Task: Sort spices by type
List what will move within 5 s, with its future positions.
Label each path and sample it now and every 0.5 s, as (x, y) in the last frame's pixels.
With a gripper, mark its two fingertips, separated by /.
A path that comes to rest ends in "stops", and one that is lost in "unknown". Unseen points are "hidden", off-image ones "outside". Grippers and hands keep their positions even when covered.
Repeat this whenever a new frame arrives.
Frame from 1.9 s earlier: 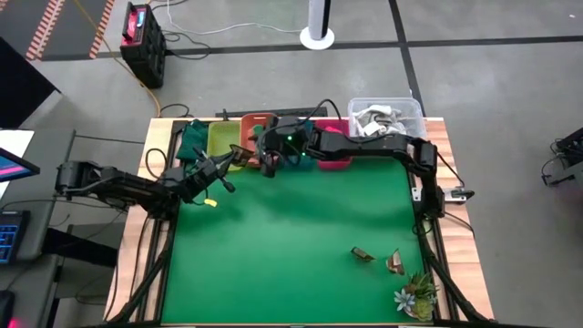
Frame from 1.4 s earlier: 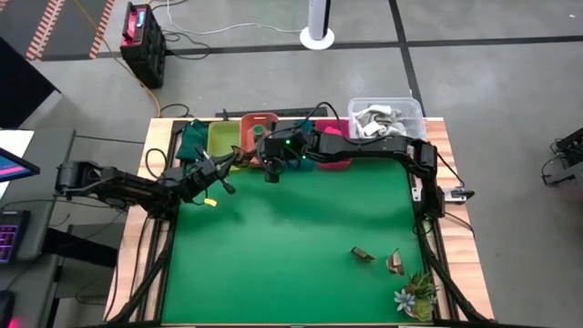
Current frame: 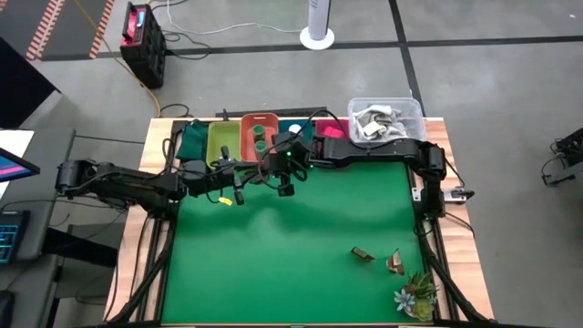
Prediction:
brown spice packet: (255, 168) (253, 163) (246, 157) (235, 145) (224, 133) stops
robot's left gripper: (259, 165)/(261, 170) (260, 167)/(260, 167) (245, 150)/(245, 150) (218, 128)/(218, 128) (218, 125)/(218, 125) (220, 124)/(220, 124) (218, 126)/(223, 127) (219, 120)/(229, 123) (241, 145)/(247, 154) (239, 156)/(245, 166) (238, 155)/(244, 164)
robot's right gripper: (262, 171)/(262, 171) (269, 175)/(268, 167) (298, 176)/(298, 161) (297, 192)/(296, 177) (301, 191)/(300, 175) (306, 196)/(305, 180) (306, 195)/(305, 179) (314, 201)/(313, 186) (339, 230)/(338, 214) (361, 251)/(361, 235) (364, 260)/(366, 245)

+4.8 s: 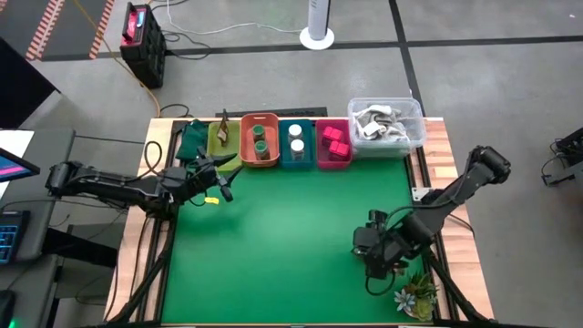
brown spice packet: (363, 254) (358, 252) (353, 250) (331, 225) (306, 195) (302, 195) (298, 196) (279, 179) (257, 159) (235, 141) (228, 132)
robot's left gripper: (238, 155)/(244, 164) (238, 155)/(244, 164) (248, 174)/(250, 186) (263, 176)/(265, 188) (296, 177)/(299, 191) (309, 180)/(311, 195) (311, 184)/(311, 191) (308, 183)/(308, 183) (264, 154)/(264, 154) (238, 132)/(238, 132) (231, 122)/(231, 122)
robot's right gripper: (359, 256)/(360, 240) (372, 262)/(375, 247) (370, 254)/(370, 254) (342, 217)/(342, 217) (320, 195)/(320, 194) (321, 194)/(321, 194) (312, 196)/(312, 195) (313, 197)/(312, 185) (324, 190)/(326, 175) (319, 185)/(322, 171) (319, 190)/(321, 175)

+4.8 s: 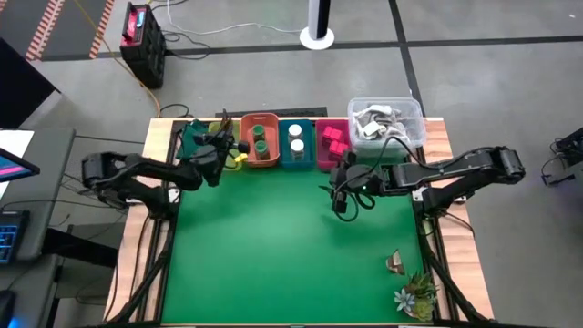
brown spice packet: (395, 263) (395, 263) (395, 263) (395, 263) (395, 263) (395, 263) (395, 263) hidden hidden (322, 200) (318, 199)
robot's left gripper: (230, 122)/(230, 122) (231, 122)/(231, 122) (231, 126)/(232, 126) (231, 123)/(238, 124) (239, 127)/(246, 130) (254, 151)/(259, 157) (256, 158)/(260, 165) (258, 160)/(261, 167) (261, 166)/(264, 174) (280, 182)/(281, 192) (314, 180)/(316, 195)
robot's right gripper: (319, 186)/(322, 172) (318, 190)/(321, 176) (318, 190)/(321, 176) (321, 191)/(323, 177) (340, 197)/(342, 183) (369, 233)/(373, 220) (394, 258)/(404, 248) (399, 271)/(406, 262) (392, 252)/(392, 252) (340, 203)/(340, 203) (331, 197)/(331, 196)

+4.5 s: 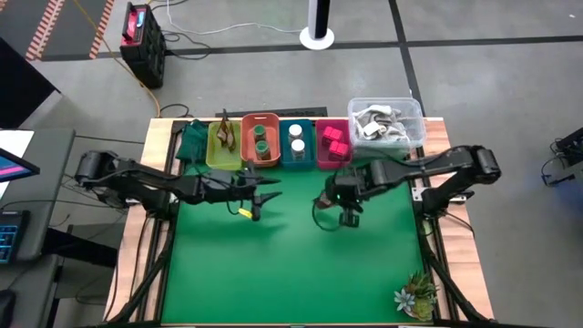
brown spice packet: (322, 200) (318, 199) (313, 198) (309, 197) (300, 191) (266, 172) (226, 150) stops
robot's left gripper: (280, 182)/(281, 192) (314, 180)/(316, 195) (322, 186)/(323, 200) (322, 190)/(322, 197) (319, 192)/(319, 192) (267, 168)/(267, 168) (227, 143)/(227, 143) (231, 143)/(231, 143) (234, 140)/(234, 140) (233, 140)/(233, 140) (236, 146)/(236, 146)
robot's right gripper: (340, 203)/(340, 203) (331, 197)/(331, 196) (326, 202)/(326, 202) (320, 202)/(320, 202) (322, 202)/(321, 191) (332, 187)/(333, 171) (326, 186)/(327, 171) (326, 188)/(327, 172) (326, 191)/(327, 176) stops

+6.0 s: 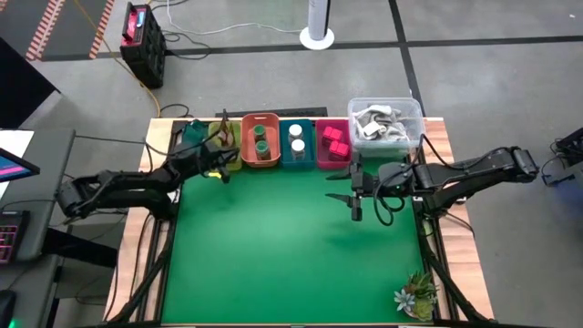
robot's left gripper: (239, 150)/(239, 150) (235, 150)/(235, 150) (234, 156)/(235, 157) (232, 149)/(236, 154) (227, 141)/(232, 147) (230, 146)/(235, 153) (237, 164)/(240, 171) (239, 186)/(240, 194) (236, 191)/(237, 200) (233, 201)/(233, 209) (233, 201)/(232, 209)
robot's right gripper: (326, 194)/(326, 178) (319, 196)/(320, 180) (317, 197)/(317, 181) (317, 197)/(318, 181) (317, 197)/(318, 182) (328, 185)/(329, 170) (347, 179)/(350, 165) (362, 177)/(365, 165) stops

